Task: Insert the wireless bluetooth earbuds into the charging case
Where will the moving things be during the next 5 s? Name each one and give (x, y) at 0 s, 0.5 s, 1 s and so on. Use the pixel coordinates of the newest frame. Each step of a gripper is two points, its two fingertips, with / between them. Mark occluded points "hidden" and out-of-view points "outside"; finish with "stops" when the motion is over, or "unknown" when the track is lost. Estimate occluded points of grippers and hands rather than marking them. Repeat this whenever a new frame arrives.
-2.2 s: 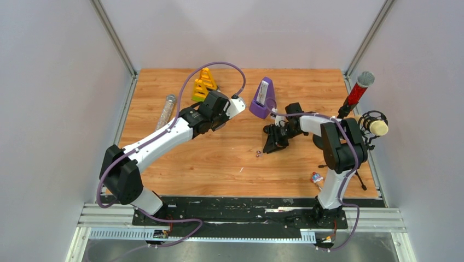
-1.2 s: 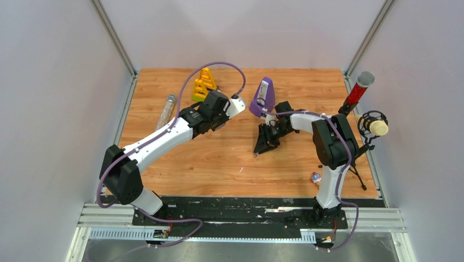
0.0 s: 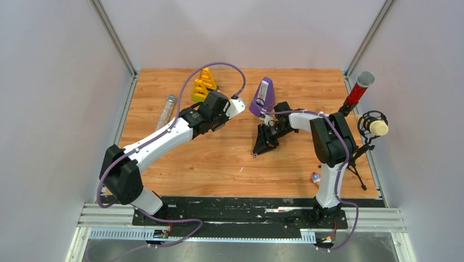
robot's right gripper: (253, 153)/(257, 154) (255, 153)/(257, 153) (255, 152)/(257, 153) (255, 152)/(257, 153) (253, 153)/(255, 154) (248, 152)/(254, 154) (251, 152)/(257, 150) (258, 154)/(262, 144) (256, 162)/(253, 148) (252, 160)/(248, 150) (250, 157)/(249, 153)

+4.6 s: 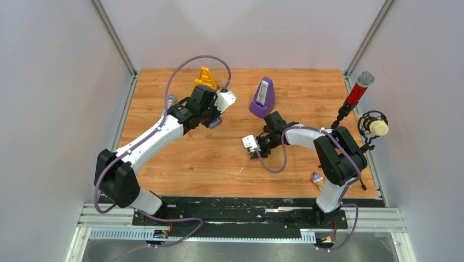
robot's right gripper: (250, 159)/(248, 152) (250, 153)/(249, 150) (258, 154)/(259, 149) (253, 141)/(260, 120) (261, 168)/(261, 147) (249, 173)/(246, 164) (245, 166)/(244, 162) (247, 162)/(246, 158) (247, 162)/(246, 156) (251, 160)/(250, 155) (256, 154)/(258, 152)

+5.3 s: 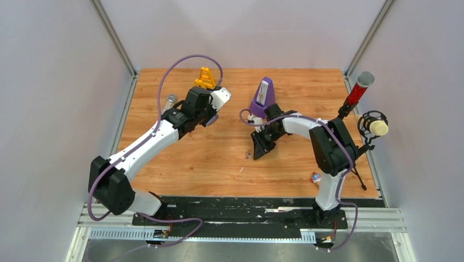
small purple earbud: (247, 155) (248, 155) (247, 156) (246, 156) (246, 156) (244, 156) (243, 156) (241, 152) (240, 147) stops
robot's right gripper: (254, 159)/(256, 157) (253, 157)/(255, 156) (251, 154)/(253, 154) (249, 154)/(251, 154) (248, 154)/(250, 154) (245, 154)/(247, 154) (244, 154)/(247, 155) (242, 156)/(243, 156) (242, 156)/(243, 156) (245, 137)/(247, 136) (242, 137)/(245, 135)

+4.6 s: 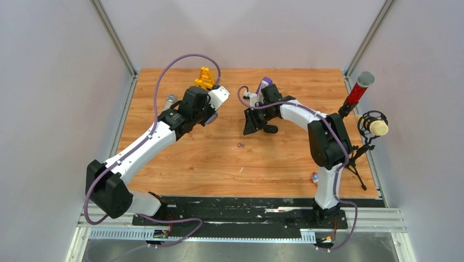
small purple earbud: (241, 145) (241, 145) (241, 145) (241, 145) (241, 145) (241, 147) (241, 150) (241, 154) (241, 158) (241, 160) (240, 161)
robot's right gripper: (244, 134)/(247, 132) (242, 137)/(244, 135) (241, 139)/(242, 138) (239, 141)/(241, 139) (239, 142)/(240, 141) (238, 144)/(240, 142) (239, 149)/(241, 147) (240, 152)/(242, 151) (241, 156)/(242, 155) (241, 158)/(242, 158) (241, 159)/(241, 158)

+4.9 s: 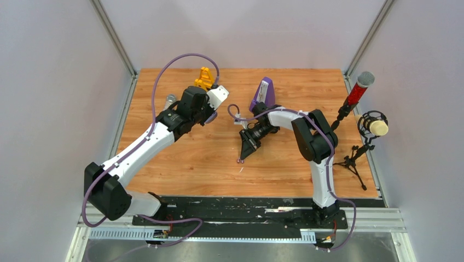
small purple earbud: (240, 161) (239, 162) (239, 162) (239, 162) (239, 162) (239, 161) (239, 161) (239, 162) (239, 161) (240, 150) (241, 116)
robot's left gripper: (205, 110)/(206, 111) (205, 110)/(206, 111) (205, 110)/(206, 111) (205, 110)/(206, 111) (205, 110)/(206, 111) (206, 110)/(206, 111) (206, 110)/(206, 111) (206, 110)/(207, 111) (206, 110)/(207, 111) (203, 109)/(204, 110) (206, 100)/(207, 100)
robot's right gripper: (241, 159)/(241, 158) (239, 160)/(240, 160) (240, 160)/(240, 160) (240, 160)/(240, 159) (239, 160)/(240, 159) (239, 158)/(240, 157) (239, 159)/(240, 158) (239, 159)/(239, 159) (239, 159)/(239, 159) (241, 147)/(242, 147) (243, 113)/(243, 113)

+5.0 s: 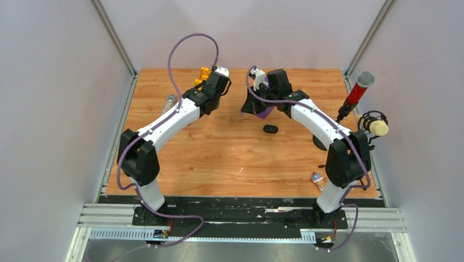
robot's left gripper: (206, 99)/(207, 100) (214, 105)/(215, 105) stops
robot's right gripper: (242, 110)/(243, 110) (234, 95)/(234, 95) (229, 97)/(229, 97) (223, 104)/(224, 104) stops

